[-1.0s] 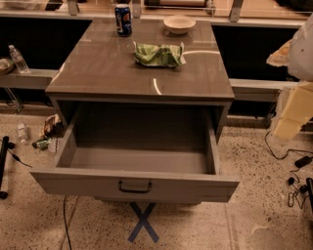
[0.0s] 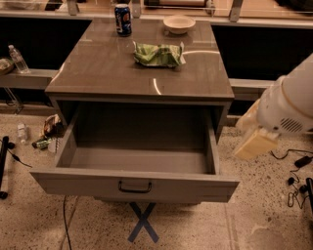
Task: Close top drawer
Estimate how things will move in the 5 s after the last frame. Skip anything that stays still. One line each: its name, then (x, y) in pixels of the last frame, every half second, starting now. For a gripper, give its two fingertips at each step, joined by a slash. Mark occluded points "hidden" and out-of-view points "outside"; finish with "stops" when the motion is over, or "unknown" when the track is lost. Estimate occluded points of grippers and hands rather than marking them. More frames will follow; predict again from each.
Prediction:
gray drawer with black handle: (138, 150) (138, 150) (138, 150) (138, 150) (138, 150) (138, 150) (138, 150) (139, 148) (139, 144) (140, 136) (141, 126)
robot gripper with yellow fingers: (237, 126)/(235, 155) (229, 141)/(227, 159) (221, 155)/(220, 164) (206, 178)/(206, 183) (194, 192)/(193, 196) (185, 194)/(184, 198) (179, 191)/(178, 196) (173, 186)/(172, 191) (169, 179)/(168, 184) (169, 171)/(168, 175) (170, 158)/(169, 163)

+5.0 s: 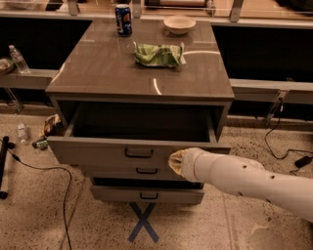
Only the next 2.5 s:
gray drawer with black handle: (141, 126) (142, 120) (143, 115) (143, 112) stops
robot gripper with yellow fingers: (170, 158)/(169, 163) (170, 150)/(169, 154) (172, 143)/(171, 147) (177, 136)/(176, 141) (182, 127)/(181, 132) (187, 119)/(186, 123)

